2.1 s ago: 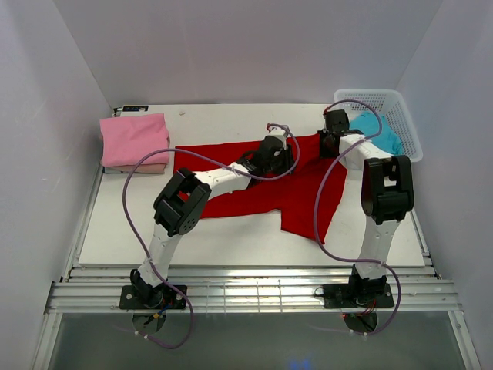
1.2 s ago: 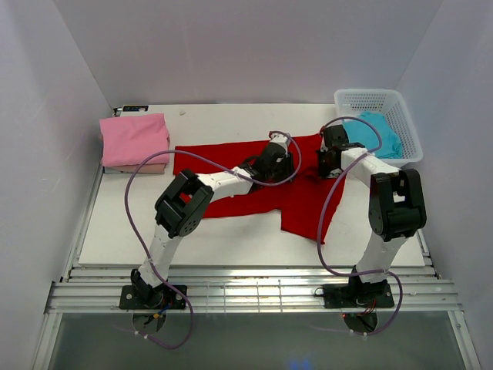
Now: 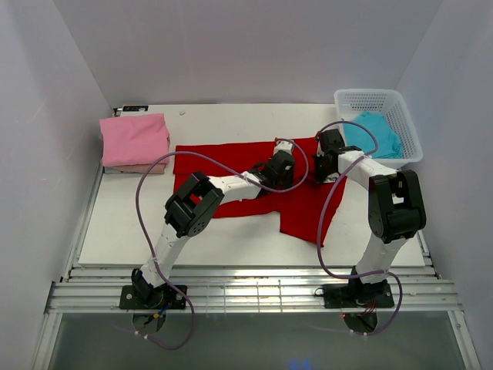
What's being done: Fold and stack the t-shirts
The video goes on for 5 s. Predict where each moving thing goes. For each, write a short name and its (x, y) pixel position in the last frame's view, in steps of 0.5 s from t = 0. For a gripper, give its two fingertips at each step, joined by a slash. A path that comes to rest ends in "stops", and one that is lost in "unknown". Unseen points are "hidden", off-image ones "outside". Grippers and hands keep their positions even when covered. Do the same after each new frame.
robot's left gripper: (284, 177)/(293, 178) (285, 176)/(290, 176) (287, 175)/(288, 175) (281, 178)/(281, 178) (282, 183)/(285, 183) (274, 167)/(284, 168) (218, 150)/(218, 150) (213, 157)/(213, 157) (212, 150)/(212, 150) (200, 132)/(212, 130) (172, 196)/(184, 192)
robot's right gripper: (320, 183)/(320, 183) (320, 184)/(320, 183) (319, 184)/(319, 184) (319, 186)/(320, 186) (321, 188)/(324, 188) (322, 163)/(328, 163) (315, 159)/(315, 159) (321, 152)/(321, 152) (321, 146)/(322, 146) (333, 132)/(345, 132) (308, 206)/(319, 205)

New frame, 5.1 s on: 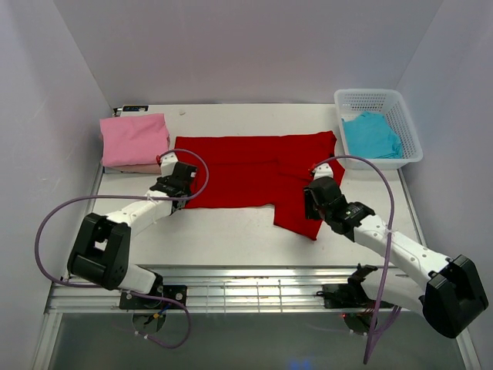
red t-shirt: (263, 177) (263, 177) (263, 177) (263, 177) (263, 177) (263, 177) (261, 174) (258, 165) (256, 161) stops
robot's left gripper: (170, 197)/(181, 193) (162, 203)/(172, 198) (165, 206)/(175, 201) (165, 206)/(175, 202) (165, 206)/(173, 202) (167, 205)/(169, 204) (167, 197)/(168, 196) (170, 169)/(172, 168) (171, 163)/(172, 162) (172, 161)/(173, 160) (169, 164)/(178, 159)
robot's right gripper: (306, 207)/(317, 206) (300, 221)/(311, 219) (303, 230)/(314, 228) (309, 241)/(319, 239) (313, 240)/(319, 239) (318, 236)/(319, 236) (320, 209)/(320, 209) (319, 164)/(319, 164) (319, 138)/(320, 138) (317, 133)/(317, 133) (319, 130)/(319, 130)

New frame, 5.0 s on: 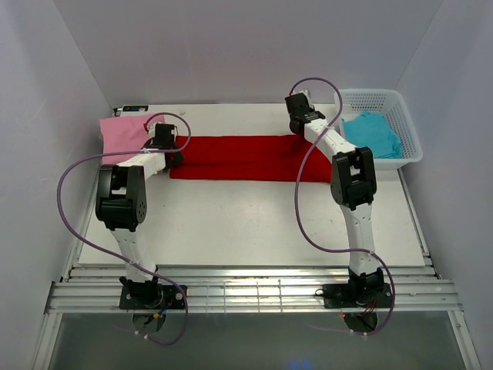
red t-shirt: (255, 158) (255, 158) (255, 158) (256, 159) (254, 160) (254, 169) (259, 187) (262, 199) stops
robot's left gripper: (169, 163)/(177, 158) (176, 132)/(185, 127) (213, 152)/(215, 151) (205, 168)/(207, 168) (205, 169)/(206, 169) (218, 194)/(219, 194) (248, 232)/(249, 232) (276, 248)/(276, 248) (287, 200)/(287, 200) (281, 174)/(282, 174) (279, 169)/(280, 169)
robot's right gripper: (319, 130)/(319, 130) (319, 130)/(335, 125) (311, 141)/(317, 140) (315, 163)/(316, 163) (316, 168)/(317, 167) (317, 153)/(317, 153) (307, 142)/(308, 142) (284, 137)/(285, 137) (291, 132)/(295, 132) (312, 169)/(318, 168) (312, 186)/(317, 185)

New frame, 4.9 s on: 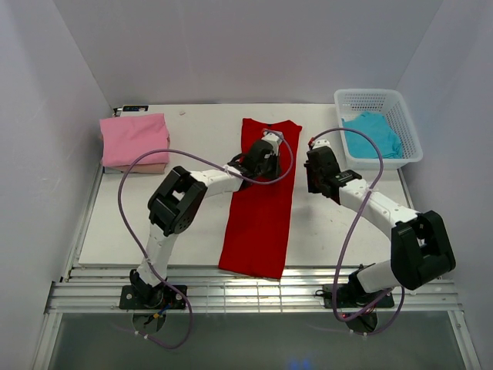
red t-shirt: (261, 199) (265, 192) (263, 181) (263, 180) (263, 180) (263, 180) (263, 181) (263, 187) (264, 192) (265, 189) (266, 180)
robot's left gripper: (280, 170)/(281, 170) (278, 163)/(278, 163) (273, 152)/(274, 152) (261, 147)/(272, 147) (234, 220)/(247, 220) (227, 239)/(239, 237) (232, 248)/(243, 247) (238, 248)/(238, 248) (238, 272)/(238, 272) (234, 246)/(234, 246) (240, 213)/(240, 213)
robot's right gripper: (312, 184)/(318, 183) (313, 189)/(318, 188) (312, 195)/(317, 195) (300, 202)/(314, 200) (288, 234)/(300, 232) (282, 243)/(295, 240) (283, 247)/(293, 245) (285, 248)/(285, 248) (290, 269)/(291, 268) (290, 238)/(290, 238) (289, 211)/(290, 211)

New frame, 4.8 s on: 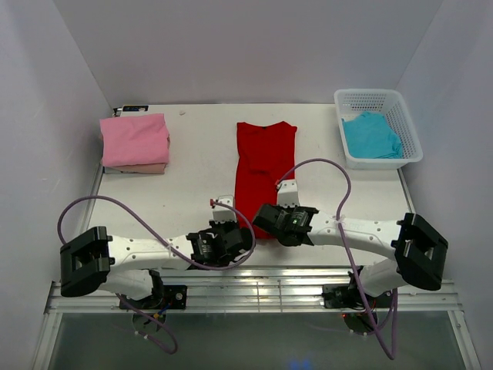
robot's left gripper: (236, 226)/(236, 226) (240, 202)/(240, 202) (243, 190)/(243, 190) (236, 176)/(248, 175) (254, 186)/(254, 186) (267, 208)/(267, 208) (267, 214)/(267, 214) (269, 221)/(269, 221) (273, 232)/(273, 232) (252, 224)/(267, 224) (233, 234)/(249, 234)
robot's right gripper: (289, 221)/(289, 221) (288, 198)/(288, 198) (289, 189)/(290, 189) (286, 172)/(299, 171) (289, 179)/(289, 179) (269, 196)/(270, 196) (267, 204)/(268, 204) (266, 195)/(266, 195) (276, 171)/(276, 171) (284, 194)/(299, 191) (287, 218)/(302, 216)

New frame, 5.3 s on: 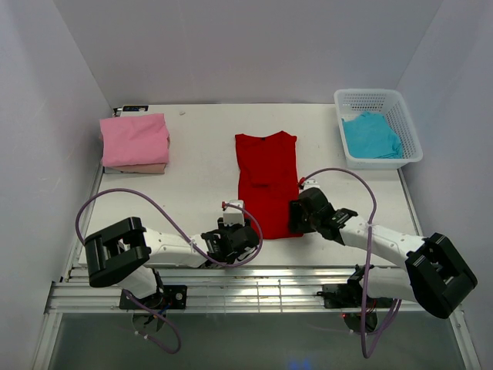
red t-shirt: (268, 187) (268, 187) (269, 189) (270, 193) (270, 181) (271, 166) (271, 164) (271, 159) (272, 152) (273, 144) (272, 136)
robot's left gripper: (234, 233)/(250, 234) (235, 233)/(249, 233) (242, 231)/(242, 231) (240, 238)/(240, 238) (240, 213)/(240, 213) (249, 186)/(249, 186) (245, 189)/(245, 189) (247, 172)/(247, 172) (249, 157)/(249, 157) (249, 146)/(249, 146) (247, 129)/(247, 129)
robot's right gripper: (289, 224)/(303, 223) (288, 229)/(302, 228) (290, 229)/(291, 229) (289, 240)/(290, 240) (285, 215)/(286, 214) (293, 190)/(294, 190) (292, 191)/(293, 191) (293, 171)/(294, 171) (292, 156)/(293, 156) (292, 139)/(293, 139) (288, 120)/(289, 120)

